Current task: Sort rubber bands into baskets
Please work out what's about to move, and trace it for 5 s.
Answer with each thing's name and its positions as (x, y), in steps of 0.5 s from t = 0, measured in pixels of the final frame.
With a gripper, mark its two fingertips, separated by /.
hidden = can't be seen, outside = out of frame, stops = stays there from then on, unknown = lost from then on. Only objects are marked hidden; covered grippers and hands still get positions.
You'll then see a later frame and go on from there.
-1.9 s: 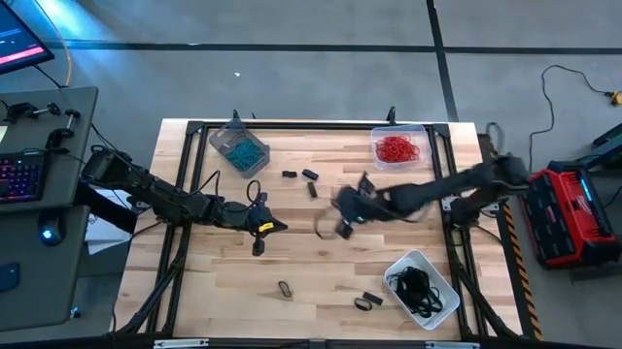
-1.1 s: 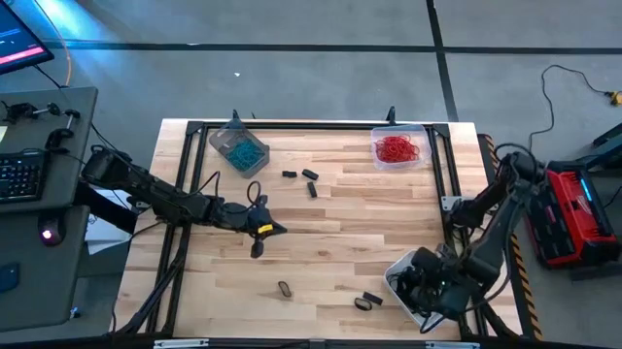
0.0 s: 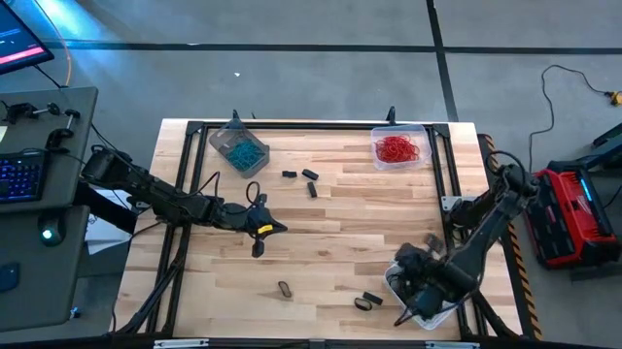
robot's right gripper: (403, 265)/(406, 260) (352, 231)/(352, 231) (325, 203)/(330, 197) (306, 192)/(316, 183) (307, 188)/(315, 182) (319, 199)/(320, 199) (375, 248)/(375, 248) (416, 282)/(416, 282) (416, 282)/(419, 278) (404, 286)/(414, 275) (369, 305)/(371, 294)

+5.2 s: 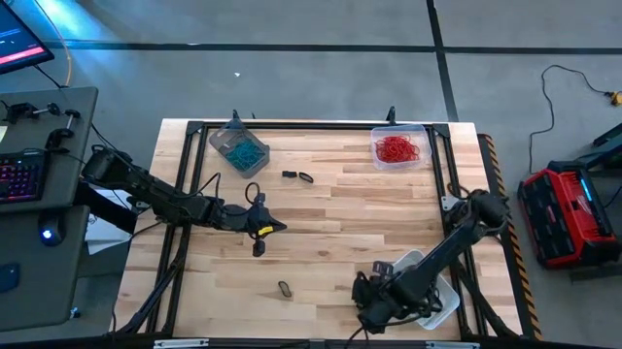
robot's left gripper: (286, 227)/(286, 227) (286, 227)/(286, 227) (286, 227)/(286, 227) (286, 227)/(286, 227) (286, 227)/(286, 227) (286, 227)/(286, 227) (286, 227)/(286, 227) (290, 213)/(290, 213) (291, 193)/(291, 193) (296, 191)/(296, 192) (305, 174)/(305, 183)
robot's right gripper: (366, 303)/(368, 292) (361, 304)/(361, 295) (361, 300)/(361, 300) (382, 288)/(382, 288) (408, 263)/(408, 262) (412, 260)/(412, 260) (412, 267)/(415, 260) (382, 262)/(382, 262) (341, 246)/(341, 246) (332, 220)/(332, 220) (332, 220)/(332, 220)

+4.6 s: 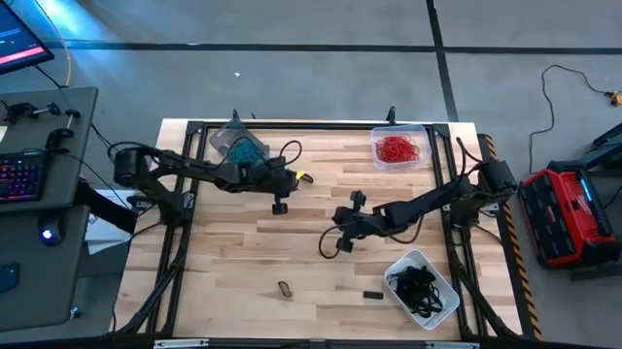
black rubber band: (306, 177) (306, 177) (307, 178) (313, 189) (323, 207) (328, 212) (336, 231) hidden hidden hidden hidden
robot's left gripper: (297, 188)/(297, 189) (305, 173)/(305, 182) (302, 175)/(302, 182) (306, 184)/(306, 184) (319, 210)/(319, 210) (322, 212)/(322, 212) (324, 215)/(323, 222) (326, 220)/(325, 231) (314, 233)/(310, 244) (289, 252)/(282, 261) (282, 272)/(274, 280)
robot's right gripper: (332, 219)/(332, 219) (332, 220)/(332, 220) (331, 221)/(331, 220) (331, 218)/(331, 218) (326, 217)/(330, 205) (325, 216)/(327, 210) (339, 229)/(339, 229) (389, 276)/(389, 276) (413, 271)/(413, 271) (409, 274)/(413, 267) (400, 269)/(403, 259)

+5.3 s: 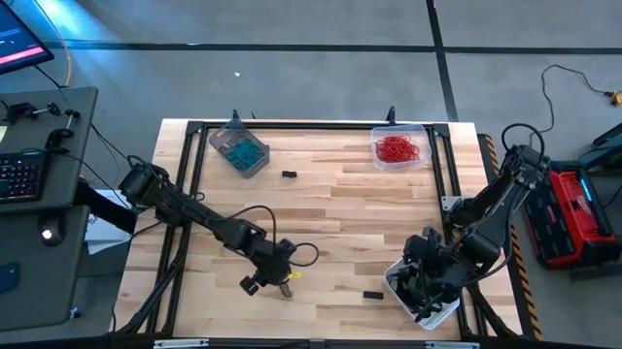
black rubber band: (285, 289) (285, 289) (287, 289) (309, 257) (321, 243) (323, 238) (324, 235) (357, 250) hidden hidden hidden
robot's left gripper: (284, 275)/(276, 284) (285, 278)/(278, 287) (283, 282)/(281, 286) (299, 254)/(298, 254) (315, 239)/(315, 239) (316, 237)/(316, 237) (316, 235)/(316, 235) (315, 233)/(314, 239) (315, 225)/(314, 231) (313, 214)/(313, 219) (303, 191)/(304, 196)
robot's right gripper: (400, 270)/(403, 259) (400, 270)/(403, 259) (400, 270)/(403, 259) (387, 262)/(389, 250) (342, 254)/(345, 242) (325, 246)/(328, 234) (325, 235)/(325, 235) (350, 249)/(350, 249) (418, 296)/(418, 295) (442, 300)/(442, 300) (441, 295)/(444, 292)

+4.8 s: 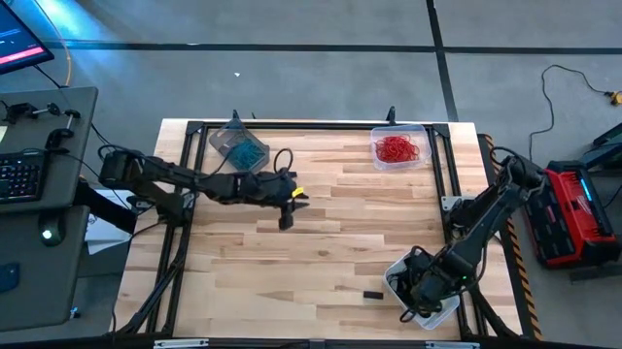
black rubber band: (289, 174) (289, 174) hidden hidden hidden (320, 217) (324, 229) (327, 238) (328, 238) hidden hidden
robot's left gripper: (309, 200)/(310, 205) (290, 173)/(292, 179) (290, 169)/(292, 178) (292, 168)/(293, 177) (290, 176)/(290, 177) (308, 202)/(308, 202) (322, 229)/(322, 229) (323, 238)/(323, 238) (325, 232)/(324, 235) (328, 228)/(326, 239) (327, 231)/(324, 242)
robot's right gripper: (444, 293)/(444, 293) (432, 300)/(439, 291) (409, 295)/(414, 285) (405, 292)/(411, 282) (397, 282)/(402, 271) (364, 256)/(369, 244) (335, 241)/(340, 230) (326, 239)/(327, 232) (328, 239)/(328, 239) (369, 262)/(369, 262) (405, 282)/(405, 282)

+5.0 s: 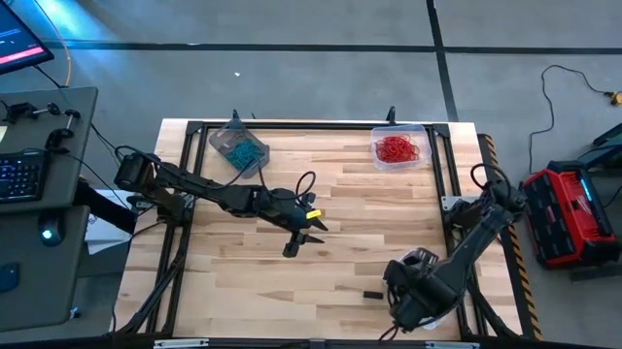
robot's left gripper: (327, 231)/(324, 242) (326, 231)/(323, 242) (325, 231)/(323, 242) (324, 232)/(321, 242) (323, 232)/(320, 243) (323, 232)/(320, 243) (323, 232)/(320, 242) (324, 232)/(321, 242) (323, 232)/(321, 242) (326, 231)/(323, 242) (335, 223)/(333, 232)
robot's right gripper: (405, 282)/(405, 282) (400, 280)/(402, 276) (374, 295)/(377, 282) (368, 298)/(369, 285) (369, 299)/(369, 290) (368, 298)/(368, 293) (368, 293)/(368, 292) (397, 284)/(397, 284) (406, 280)/(406, 280) (405, 282)/(408, 274) (392, 265)/(393, 263)

